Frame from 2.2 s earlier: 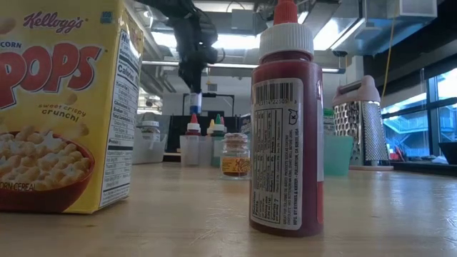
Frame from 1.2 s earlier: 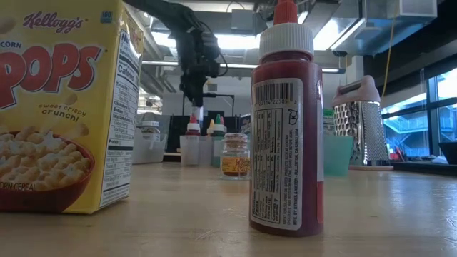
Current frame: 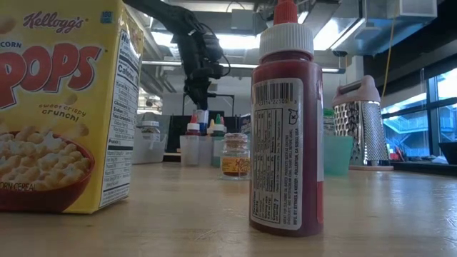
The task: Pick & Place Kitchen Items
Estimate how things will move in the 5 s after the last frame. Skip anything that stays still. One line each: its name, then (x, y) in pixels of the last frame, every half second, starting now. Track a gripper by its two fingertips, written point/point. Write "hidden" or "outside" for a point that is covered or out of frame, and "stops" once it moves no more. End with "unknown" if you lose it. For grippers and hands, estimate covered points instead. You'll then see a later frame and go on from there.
blue food coloring bottle: (202, 115) (200, 124) (203, 128) (205, 130) (205, 135) (206, 139) (206, 139) (206, 140) (207, 141) stops
left gripper: (204, 110)/(200, 110) (202, 119)/(198, 119) (204, 123)/(201, 123) (206, 124)/(203, 124) (207, 128)/(203, 128) (207, 132)/(204, 132) (207, 132)/(204, 132) (207, 133)/(204, 133) (208, 136)/(204, 135) stops

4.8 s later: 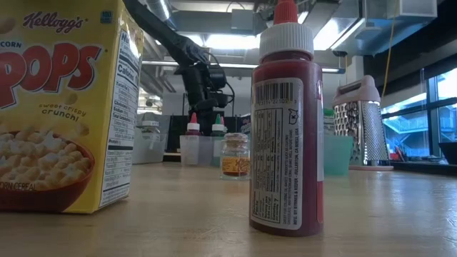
left gripper: (208, 138)/(205, 138) (209, 138)/(204, 138) (210, 127)/(201, 128) outside outside outside outside outside outside outside outside

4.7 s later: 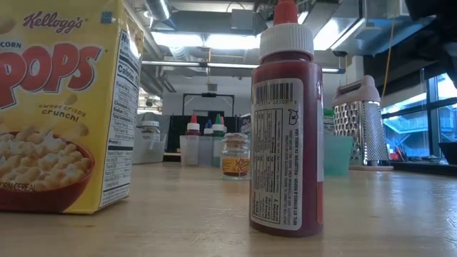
brown spice jar: hidden hidden hidden hidden hidden hidden hidden hidden (319, 2) (303, 0) (298, 0)

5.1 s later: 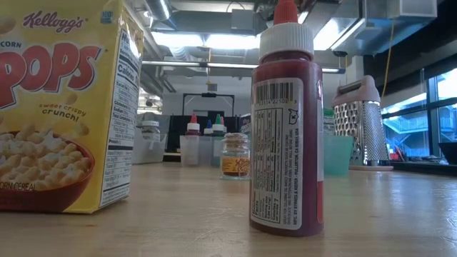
brown spice jar: (297, 0) (297, 0) (297, 0) (290, 0) hidden hidden (140, 7) hidden hidden hidden hidden

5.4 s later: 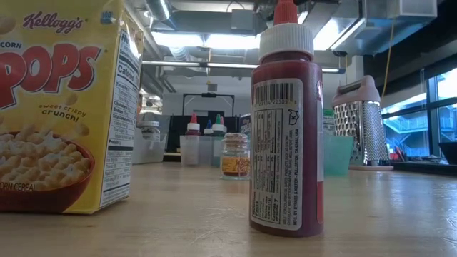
right gripper: (118, 96)/(139, 96) (116, 102)/(137, 102) (112, 116)/(137, 116) (109, 128)/(138, 128) (109, 128)/(137, 128) outside outside outside outside outside outside

